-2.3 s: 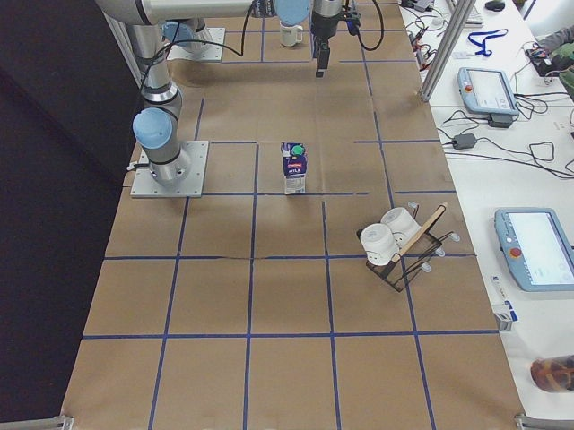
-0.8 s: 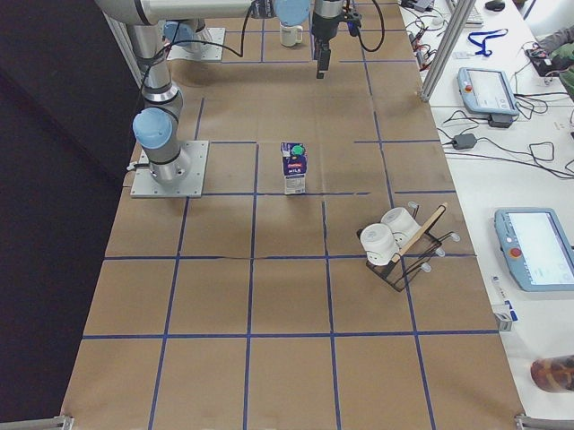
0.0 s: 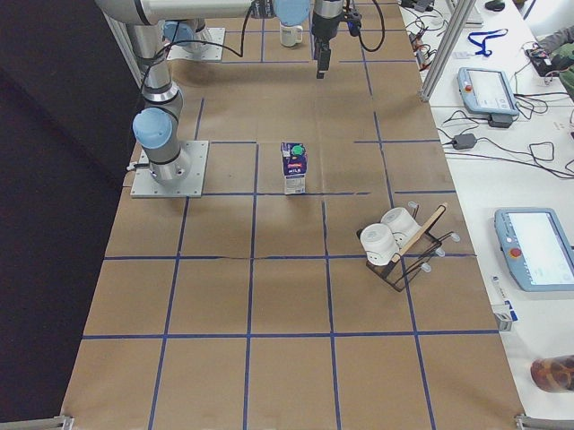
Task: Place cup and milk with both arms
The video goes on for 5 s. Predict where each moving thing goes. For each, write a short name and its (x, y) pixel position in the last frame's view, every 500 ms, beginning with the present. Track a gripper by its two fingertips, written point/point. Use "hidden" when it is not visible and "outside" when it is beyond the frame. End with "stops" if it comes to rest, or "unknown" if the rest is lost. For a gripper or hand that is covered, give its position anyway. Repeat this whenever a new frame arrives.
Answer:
robot's left gripper: outside outside outside outside outside outside/(288, 11) (289, 10)/(289, 19) (290, 14)/(290, 24) (289, 20)/(290, 25) (294, 19)/(294, 20) (320, 18)/(320, 18)

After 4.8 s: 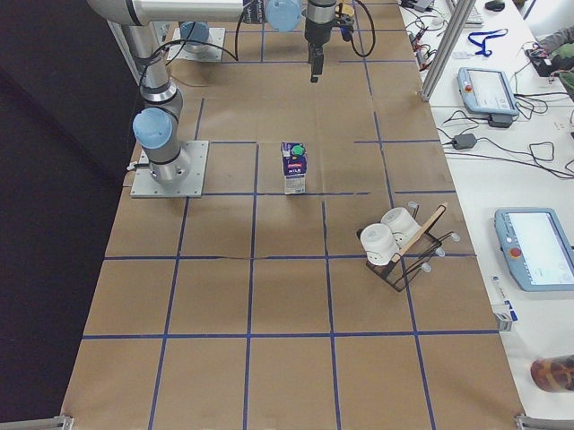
white mug: hidden (354, 58) (355, 63) (355, 71) (356, 79) stops
robot's left gripper: (308, 14)/(308, 14) (337, 33)/(337, 33) (358, 59)/(358, 59) (355, 67)/(355, 68) (353, 68)/(353, 69) (351, 65)/(352, 71) (352, 49)/(355, 61) (356, 24)/(359, 36) outside/(346, 5) outside outside
robot's right gripper: (311, 65)/(314, 82) (311, 65)/(314, 82) (312, 64)/(314, 82) (313, 63)/(316, 80) (314, 64)/(317, 82) (318, 74)/(320, 92) (319, 97)/(323, 118) (313, 111)/(318, 133) (307, 129)/(310, 151) (298, 137)/(301, 159) (293, 143)/(295, 164)

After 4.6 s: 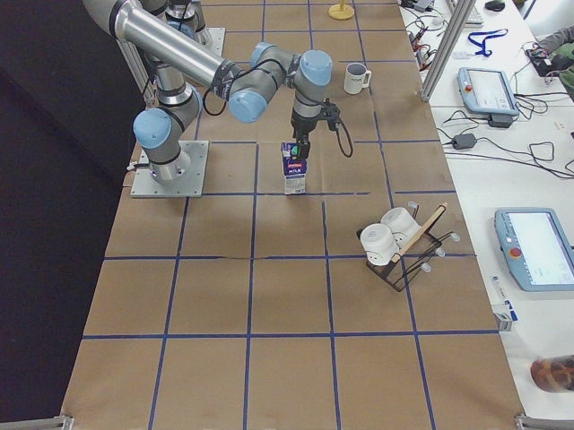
blue and white milk carton: (294, 168) (295, 167) (296, 166) (301, 157) (311, 139) (321, 121) (348, 88) (359, 78) (365, 74) (363, 78) (360, 83)
robot's right gripper: (296, 139)/(298, 161) (292, 143)/(294, 164) (291, 149)/(292, 161) (295, 142)/(296, 154) (304, 122)/(305, 135) (320, 96)/(322, 107) (345, 65)/(347, 74) (362, 55)/(364, 64) (366, 55)/(367, 64) (367, 60)/(367, 69) (363, 64)/(363, 73)

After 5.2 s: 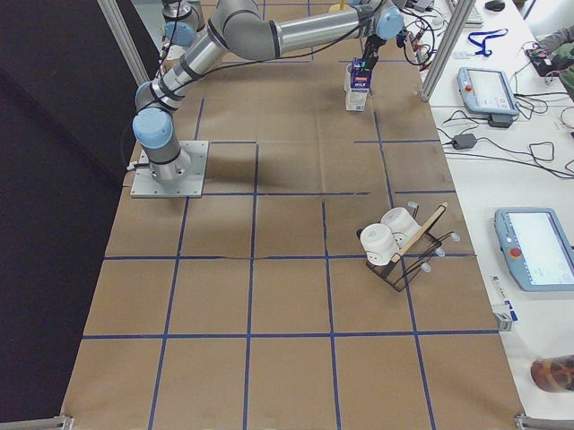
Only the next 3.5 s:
robot's right gripper: (363, 64)/(363, 74) (369, 52)/(369, 67) (362, 47)/(364, 63) (349, 47)/(351, 62) (327, 53)/(329, 66) (309, 60)/(309, 77) (295, 63)/(293, 81) (295, 63)/(291, 81)

